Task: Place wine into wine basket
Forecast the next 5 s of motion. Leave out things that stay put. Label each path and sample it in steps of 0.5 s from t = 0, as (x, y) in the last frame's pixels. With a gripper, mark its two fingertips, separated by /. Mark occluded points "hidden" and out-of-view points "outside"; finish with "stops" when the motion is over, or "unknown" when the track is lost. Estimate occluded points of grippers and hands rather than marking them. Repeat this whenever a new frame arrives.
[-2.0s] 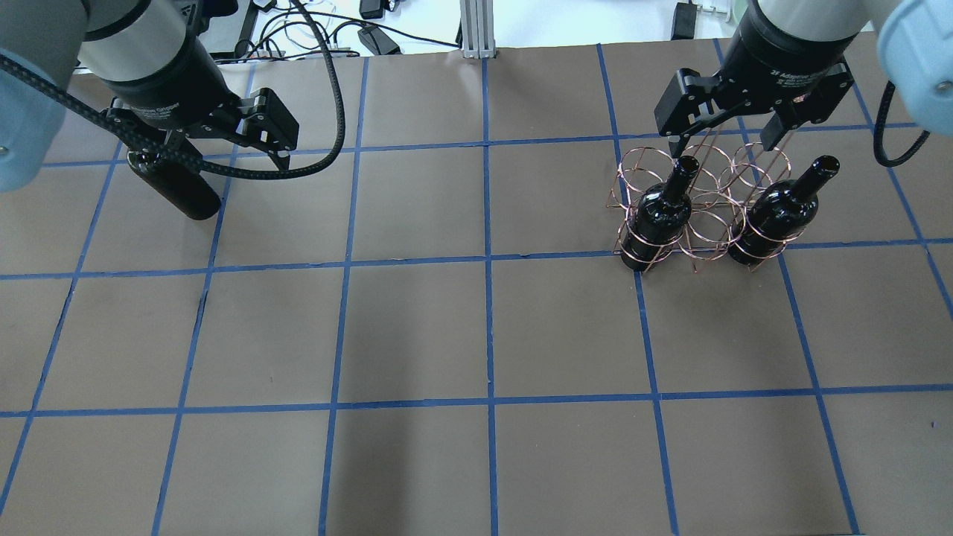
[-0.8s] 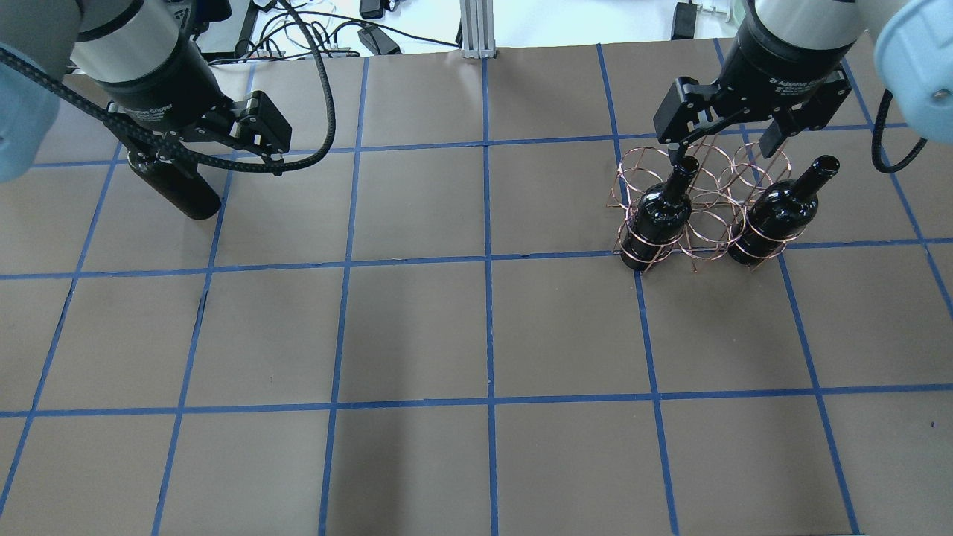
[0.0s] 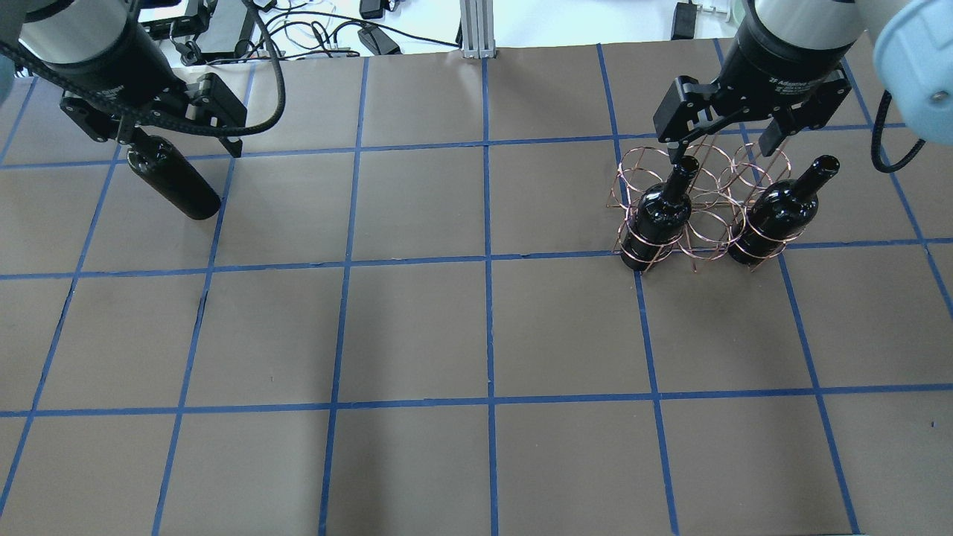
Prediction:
dark wine bottle: (168, 173) (168, 173) (168, 173) (168, 173) (168, 173) (168, 173) (167, 171) (201, 156) (251, 150) (363, 202) (421, 255)
robot's left gripper: (153, 151)/(230, 148) (76, 109)/(148, 111) (53, 99)/(117, 97) (74, 113)/(133, 111) (88, 122)/(142, 120) (106, 130)/(139, 129) (115, 134)/(135, 133) (140, 114)/(161, 113) (236, 113)/(259, 111) (337, 162)/(361, 158) (396, 221)/(420, 218)

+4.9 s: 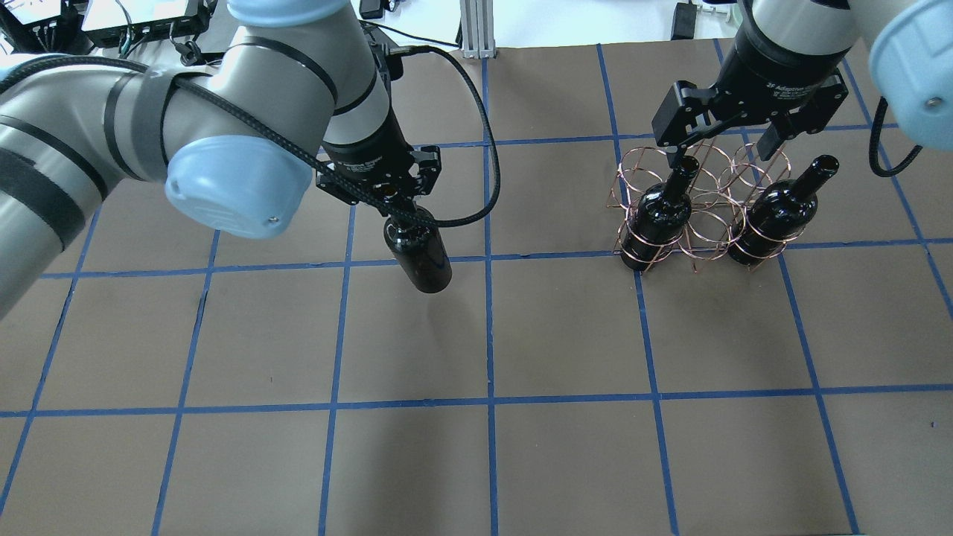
dark wine bottle: (415, 247) (438, 281) (448, 295) stops
robot's left gripper: (387, 210)/(411, 207) (417, 247)/(441, 245) (425, 258)/(449, 256) (413, 258)/(462, 254) (373, 199)/(447, 188) (264, 118)/(339, 106) (119, 111)/(194, 98) (71, 119)/(147, 103) (70, 140)/(147, 124) (74, 153)/(151, 136) (72, 159)/(150, 143)
robot's right gripper: (675, 159)/(759, 152) (674, 159)/(759, 153) (675, 158)/(759, 152) (679, 158)/(764, 151) (679, 154)/(763, 147) (676, 156)/(760, 148) (620, 174)/(700, 172) (476, 212)/(558, 213) (404, 253)/(477, 250) (422, 270)/(492, 266) (422, 265)/(490, 264)

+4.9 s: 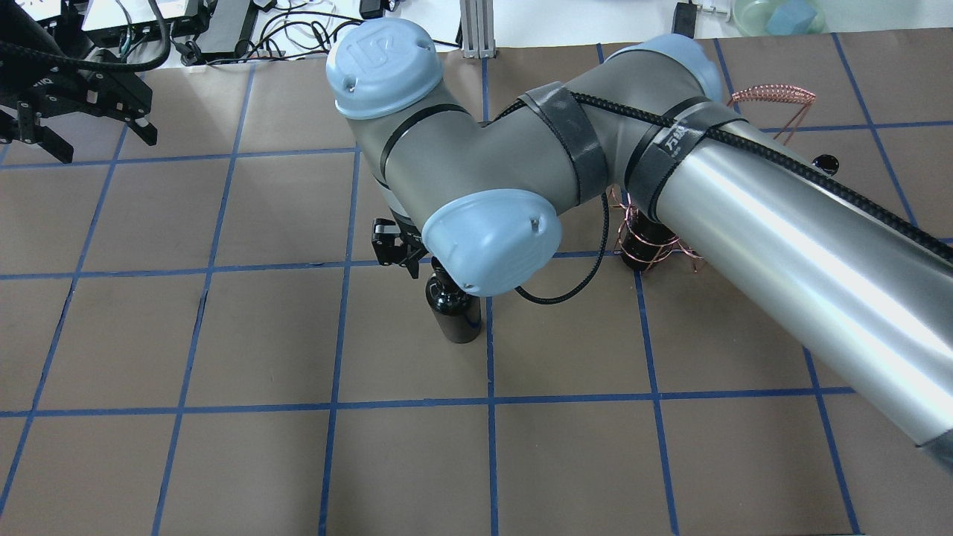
dark wine bottle: (453, 299) (453, 299) (458, 292) (465, 284) (471, 276) (602, 243) (763, 204) (794, 162) (775, 164) (756, 168) (744, 174)
robot's left gripper: (72, 158)/(151, 141) (69, 164)/(148, 147) (65, 169)/(144, 153) (64, 170)/(143, 153) (64, 171)/(144, 154) (68, 170)/(147, 153) (102, 165)/(181, 151) (134, 161)/(213, 147) (156, 156)/(235, 146) stops
robot's right gripper: (423, 266)/(491, 264) (424, 267)/(488, 265) (433, 266)/(477, 265) (444, 269)/(466, 268) (448, 248)/(473, 248) (590, 199)/(620, 196) (792, 149)/(826, 143) (829, 107)/(860, 103) (805, 107)/(833, 105) (773, 113)/(800, 111) (769, 122)/(796, 119)

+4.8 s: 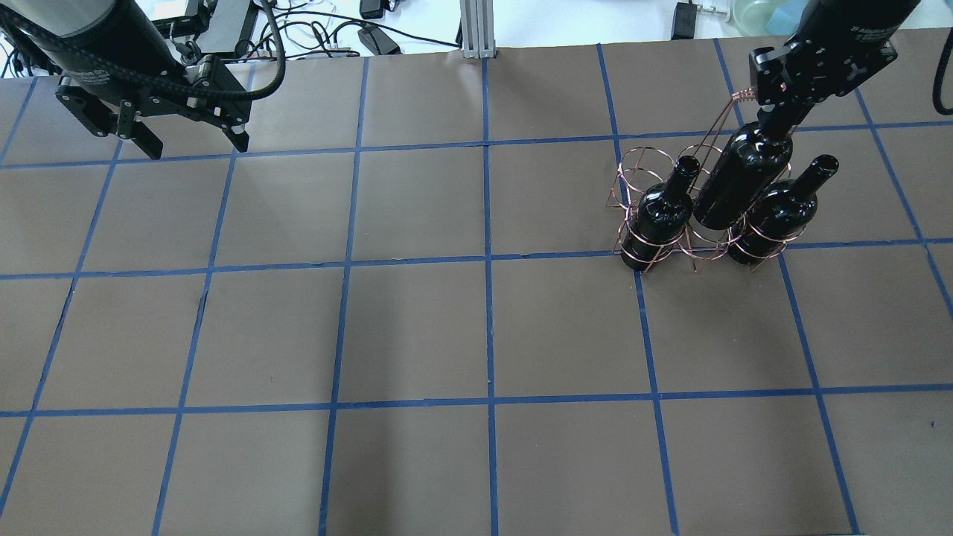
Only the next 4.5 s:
dark wine bottle: (746, 170) (742, 178) (737, 187) (733, 196) (726, 204) (722, 211) stops
robot's right gripper: (769, 118)/(795, 115) (768, 127)/(794, 123) (764, 134)/(789, 131) (754, 145)/(779, 142) (746, 159)/(770, 157) (740, 168)/(763, 166) (734, 172)/(763, 169) (720, 144)/(792, 138) (663, 140)/(744, 130) (654, 146)/(739, 136)

